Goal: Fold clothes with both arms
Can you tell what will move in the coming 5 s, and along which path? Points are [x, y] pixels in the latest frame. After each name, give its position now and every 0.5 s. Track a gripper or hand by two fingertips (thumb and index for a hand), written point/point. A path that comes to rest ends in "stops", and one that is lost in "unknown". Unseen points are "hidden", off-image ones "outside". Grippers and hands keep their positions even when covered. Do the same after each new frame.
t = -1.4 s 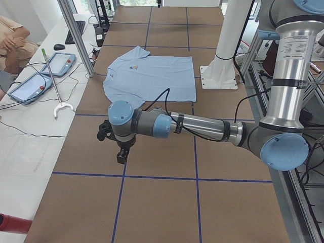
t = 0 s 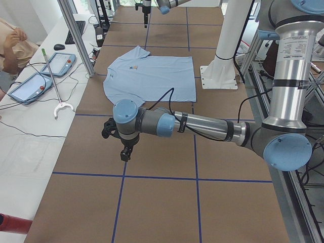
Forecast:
human hand on the left: [18, 36]/[21, 39] [19, 35]/[22, 37] [20, 34]/[22, 34] [21, 33]/[22, 32] [20, 33]/[22, 31] [18, 32]/[21, 30] [16, 31]/[19, 30] stops
robot's left gripper: [128, 158]/[136, 142] [129, 154]/[136, 138] [129, 153]/[137, 137] [129, 153]/[137, 137] [129, 151]/[137, 134] [130, 150]/[138, 134] [133, 144]/[141, 128] [131, 125]/[137, 111] [126, 119]/[130, 108] [125, 117]/[127, 108] [127, 116]/[128, 109]
robot's right gripper: [146, 28]/[146, 24] [137, 45]/[138, 41] [137, 48]/[138, 45] [138, 48]/[139, 46] [138, 49]/[138, 49] [135, 59]/[135, 59] [129, 62]/[130, 62] [130, 60]/[134, 58] [145, 48]/[149, 46] [151, 43]/[154, 42] [150, 43]/[154, 42]

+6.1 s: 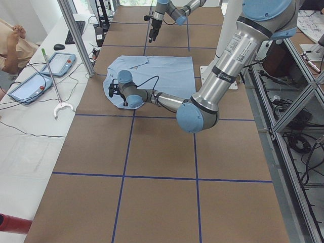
robot's left gripper: [127, 103]/[127, 103] [133, 87]/[133, 87] [133, 84]/[133, 84] [136, 81]/[135, 74] [145, 79]/[144, 68] [147, 78]/[146, 67] [147, 78]/[145, 67] [147, 78]/[145, 67] [147, 79]/[145, 68] [149, 77]/[147, 66] [168, 80]/[165, 70]
robot's right gripper: [150, 43]/[154, 42] [150, 44]/[154, 42] [150, 44]/[153, 42] [151, 45]/[154, 43] [169, 52]/[173, 49] [185, 57]/[189, 53] [189, 57]/[191, 55] [190, 58]/[191, 56] [190, 59]/[192, 57] [192, 58]/[192, 58] [191, 56]/[191, 56]

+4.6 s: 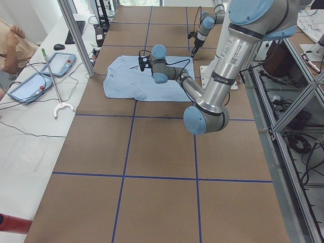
light blue t-shirt: [150, 78] [150, 78] [150, 78] [150, 78] [150, 78] [150, 78] [150, 78] [148, 78] [145, 78] [141, 77] [134, 78]
robot's left gripper: [153, 76]/[151, 65] [173, 82]/[170, 72] [186, 94]/[183, 85] [193, 100]/[189, 92] [195, 102]/[192, 97] [195, 103]/[193, 98] [194, 100]/[194, 100] [196, 92]/[196, 92] [189, 82]/[189, 82] [162, 81]/[162, 81] [137, 83]/[137, 82]
robot's right gripper: [192, 58]/[192, 58] [191, 55]/[191, 55] [189, 54]/[189, 54] [189, 54]/[189, 54] [189, 54]/[189, 54] [189, 54]/[189, 54] [189, 54]/[189, 54] [189, 51]/[189, 51] [184, 45]/[184, 45] [161, 47]/[161, 47] [142, 46]/[142, 46]

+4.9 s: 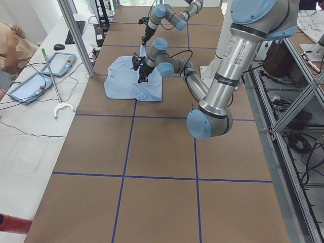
light blue t-shirt: [135, 78] [132, 78] [131, 78] [131, 78] [130, 78] [130, 78] [130, 78] [130, 78] [130, 78] [136, 75] [148, 69]
robot's left gripper: [140, 83]/[140, 82] [122, 86]/[122, 85] [113, 89]/[113, 89] [110, 92]/[110, 92] [109, 95]/[109, 90] [109, 92]/[110, 87] [111, 91]/[112, 84] [112, 91]/[112, 85] [113, 91]/[113, 85] [113, 90]/[113, 84] [122, 84]/[122, 77]
robot's right gripper: [144, 45]/[144, 45] [131, 47]/[131, 47] [125, 50]/[125, 50] [124, 51]/[124, 51] [124, 51]/[124, 50] [140, 53]/[143, 51] [150, 58]/[154, 56] [151, 58]/[155, 56] [153, 57]/[154, 57] [155, 53]/[155, 53] [175, 46]/[176, 46]

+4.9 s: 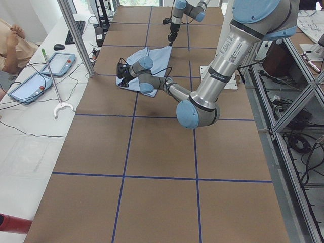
light blue t-shirt: [145, 70] [162, 68] [175, 66] [174, 65] [174, 65] [174, 66] [169, 69] [163, 72] [155, 76] [149, 78] [149, 78]
robot's left gripper: [119, 85]/[119, 79] [133, 78]/[133, 71] [151, 75]/[149, 68] [166, 84]/[163, 77] [171, 90]/[168, 84] [169, 88]/[169, 87] [161, 87]/[161, 87] [143, 89]/[143, 89] [122, 87]/[122, 87] [121, 82]/[121, 77] [131, 77]/[130, 71]
robot's right gripper: [170, 47]/[170, 47] [199, 48]/[199, 48] [196, 48]/[198, 46] [173, 43]/[178, 41] [163, 41]/[169, 39] [163, 41]/[168, 39] [162, 40]/[168, 39] [162, 40]/[168, 39] [159, 43]/[165, 42] [161, 50]/[167, 48] [173, 62]/[175, 58]

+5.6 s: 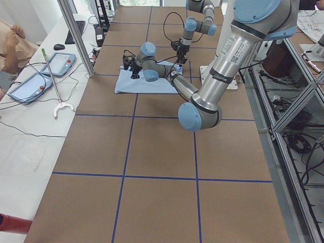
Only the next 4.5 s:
robot's right gripper: [180, 67]/[178, 64] [181, 68]/[178, 65] [182, 69]/[180, 66] [180, 67]/[180, 67] [180, 63]/[180, 63] [184, 61]/[184, 61] [186, 61]/[185, 58] [183, 63]/[182, 60] [179, 64]/[178, 61] [177, 63]/[177, 63]

